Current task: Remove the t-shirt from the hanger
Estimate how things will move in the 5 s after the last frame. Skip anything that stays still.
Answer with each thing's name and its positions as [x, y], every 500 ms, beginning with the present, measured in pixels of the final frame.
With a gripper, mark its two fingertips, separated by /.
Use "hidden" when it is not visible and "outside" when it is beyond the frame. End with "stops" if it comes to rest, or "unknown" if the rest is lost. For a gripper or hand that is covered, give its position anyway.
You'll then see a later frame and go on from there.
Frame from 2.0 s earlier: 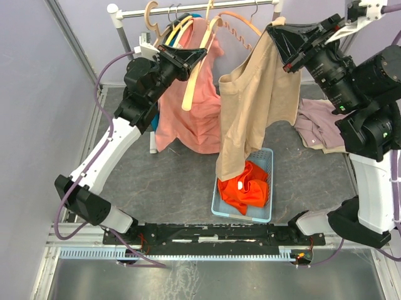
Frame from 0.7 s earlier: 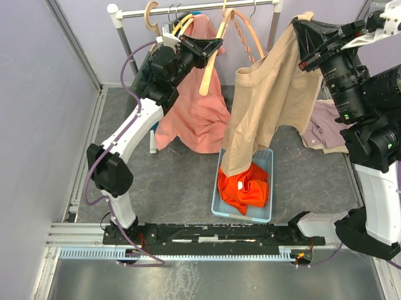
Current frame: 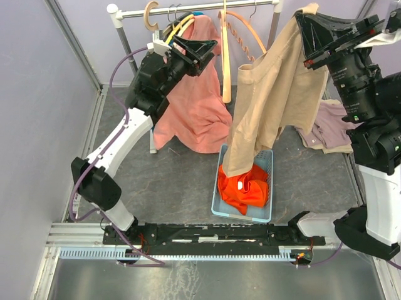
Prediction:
tan t-shirt: [276, 91] [273, 101] [267, 146] [254, 172] [249, 178] [244, 180] stops
robot's left gripper: [213, 52]/[216, 40] [202, 57]/[205, 44] [194, 58]/[198, 45] [190, 64]/[194, 51] [184, 68]/[189, 57] [180, 71]/[186, 61] [168, 73]/[180, 65] [169, 69]/[187, 63] [163, 61]/[183, 54] [165, 59]/[184, 52] [165, 57]/[184, 52]
robot's right gripper: [302, 11]/[302, 11] [302, 19]/[302, 19] [292, 92]/[292, 92] [269, 134]/[269, 134] [259, 158]/[259, 158] [253, 176]/[253, 176] [250, 184]/[250, 184] [243, 176]/[251, 174] [247, 148]/[255, 144] [247, 129]/[256, 124] [246, 123]/[256, 118]

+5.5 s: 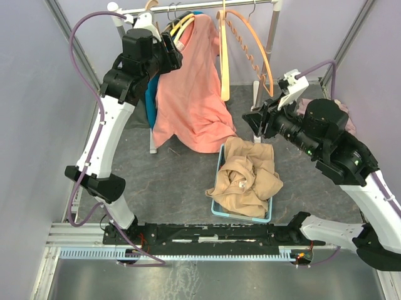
salmon pink t-shirt: [193, 95] [193, 95] [193, 95] [193, 95] [193, 95] [193, 95] [195, 95] [195, 96] [194, 92] [186, 99] [181, 108]
cream hanger with metal hook: [185, 45] [185, 45] [185, 45] [185, 45] [185, 45] [185, 45] [179, 46] [179, 47] [181, 44] [174, 51] [174, 61]
robot's left gripper: [165, 60]/[181, 56] [164, 53]/[179, 49] [169, 47]/[184, 43] [171, 43]/[184, 39] [173, 43]/[185, 40] [174, 46]/[182, 43] [177, 50]/[181, 50] [179, 50]/[183, 49] [179, 44]/[183, 44] [170, 58]/[173, 57] [168, 73]/[171, 73]
robot's right gripper: [244, 115]/[254, 110] [248, 114]/[258, 109] [246, 114]/[255, 109] [248, 116]/[258, 110] [248, 116]/[258, 110] [246, 116]/[257, 110] [244, 116]/[255, 109] [243, 112]/[254, 106] [242, 102]/[253, 95] [221, 64]/[233, 58] [196, 53]/[208, 50]

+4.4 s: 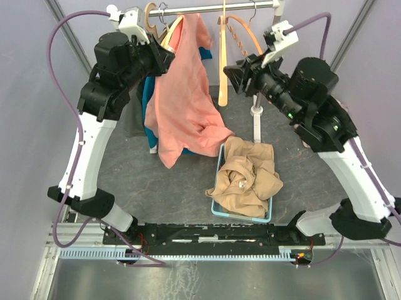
salmon pink t-shirt: [186, 97] [181, 107] [181, 110] [180, 111] [180, 112] [180, 113] [180, 112] [180, 114] [181, 116] stops
peach hanger: [223, 51] [224, 51] [223, 51] [224, 51] [226, 51] [227, 51] [226, 51] [227, 52] [226, 52] [229, 52] [233, 50]
cream hanger with metal hook: [174, 49] [174, 60] [175, 65] [176, 68] [176, 68] [175, 70] [176, 68] [178, 73] [180, 75] stops
robot's left gripper: [170, 56]/[174, 56] [168, 71]/[171, 71] [171, 75]/[174, 75] [175, 77]/[178, 77] [174, 78]/[177, 78] [176, 75]/[179, 75] [175, 73]/[178, 72] [178, 78]/[182, 77] [180, 80]/[183, 80] [182, 83]/[185, 83] [183, 83]/[187, 83]
robot's right gripper: [226, 68]/[238, 62] [198, 54]/[210, 50] [188, 53]/[200, 50] [192, 48]/[198, 48] [194, 45]/[194, 45] [179, 67]/[179, 67] [179, 75]/[185, 72] [184, 57]/[192, 53] [179, 52]/[191, 46] [177, 53]/[186, 48] [180, 51]/[180, 51]

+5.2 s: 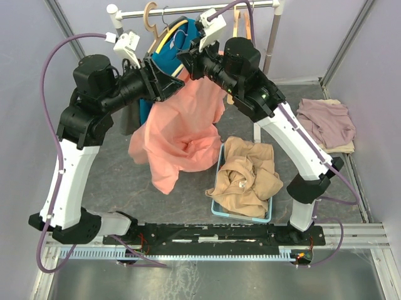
salmon pink t-shirt: [182, 121] [184, 123] [186, 123] [184, 118] [187, 114] [186, 114] [185, 114] [186, 113] [185, 115] stops
peach hanger: [234, 50] [238, 49] [238, 48] [237, 45] [240, 46] [242, 47] [242, 48] [242, 48] [241, 49] [240, 49] [238, 50]
cream hanger with metal hook: [182, 77] [187, 78] [187, 76] [189, 73] [189, 69] stops
orange wavy hanger: [250, 47] [254, 46] [259, 46] [261, 45] [259, 46] [257, 46] [256, 46] [254, 47] [252, 47] [250, 47] [247, 47]
robot's left gripper: [175, 84]/[185, 84] [161, 95]/[172, 96] [163, 104]/[166, 105] [159, 114]/[165, 114] [155, 131]/[162, 132] [157, 143]/[157, 143] [144, 141]/[157, 140] [158, 128]/[158, 128] [147, 144]/[147, 144] [148, 154]/[148, 154] [146, 159]/[146, 159]
robot's right gripper: [180, 53]/[180, 53] [185, 49]/[185, 49] [187, 46]/[187, 46] [188, 43]/[188, 43] [190, 37]/[190, 37] stops

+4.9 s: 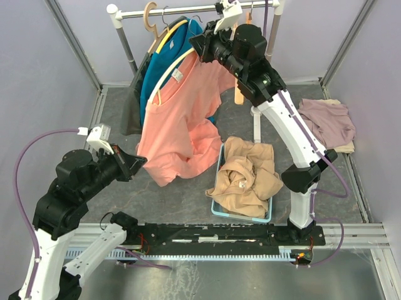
salmon pink t-shirt: [184, 118] [187, 109] [188, 110] [188, 110] [187, 111] [186, 114] [185, 117] [187, 116] [202, 115] [200, 120] [199, 121]
peach hanger: [238, 50] [236, 51] [230, 51] [229, 50] [228, 50] [226, 49] [225, 49] [227, 49] [230, 51] [229, 51] [234, 51]
cream hanger with metal hook: [190, 68] [194, 61] [195, 63] [194, 64] [193, 65] [189, 68] [186, 69] [186, 68] [193, 76] [191, 86] [187, 89]
orange wavy hanger: [248, 47] [244, 47] [242, 47] [241, 47] [240, 47] [240, 46] [239, 46] [241, 46] [243, 48] [245, 48] [248, 47]
robot's left gripper: [146, 160]/[146, 160] [149, 151]/[157, 150] [147, 123]/[159, 122] [144, 115]/[155, 114] [150, 114]/[150, 114] [144, 123]/[144, 123] [141, 135]/[141, 135] [143, 135]/[147, 135] [139, 119]/[150, 119] [145, 109]/[162, 109] [153, 104]/[172, 105]
robot's right gripper: [192, 36]/[192, 36] [197, 29]/[197, 29] [197, 33]/[197, 33] [198, 33]/[198, 33] [198, 32]/[198, 32] [194, 32]/[194, 32] [190, 34]/[190, 34] [191, 32]/[191, 32] [196, 42]/[196, 42] [192, 49]/[192, 49] [188, 53]/[188, 53]

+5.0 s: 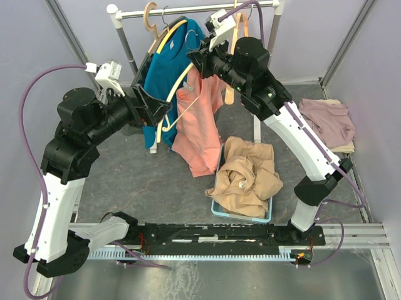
salmon pink t-shirt: [199, 121] [199, 121] [199, 121] [199, 126] [199, 126] [198, 123] [198, 123] [200, 123] [204, 121] [207, 122] [211, 126]
peach hanger: [234, 51] [239, 49] [239, 47] [238, 44] [238, 43] [237, 42] [237, 42] [238, 45] [237, 47] [235, 47] [233, 46]
cream hanger with metal hook: [187, 89] [185, 88] [185, 88] [183, 99] [182, 99] [179, 94] [181, 94] [180, 91] [172, 87] [167, 77] [163, 65]
orange wavy hanger: [248, 47] [251, 47] [253, 46] [257, 46] [258, 46] [258, 46] [256, 46] [255, 45] [253, 46] stops
robot's left gripper: [153, 104]/[172, 105] [160, 106]/[173, 108] [165, 111]/[168, 111] [163, 114]/[166, 114] [158, 117]/[161, 117] [158, 111]/[161, 112] [159, 112]/[162, 112] [158, 112]/[161, 112] [142, 115]/[145, 116] [139, 110]/[142, 111] [135, 99]/[138, 100]
robot's right gripper: [188, 53]/[188, 53] [186, 50]/[186, 50] [183, 53]/[183, 53] [178, 56]/[188, 51] [192, 77]/[203, 71] [189, 87]/[200, 81] [189, 80]/[196, 77] [202, 74]/[202, 74] [222, 69]/[222, 69] [232, 73]/[232, 73] [234, 78]/[234, 78]

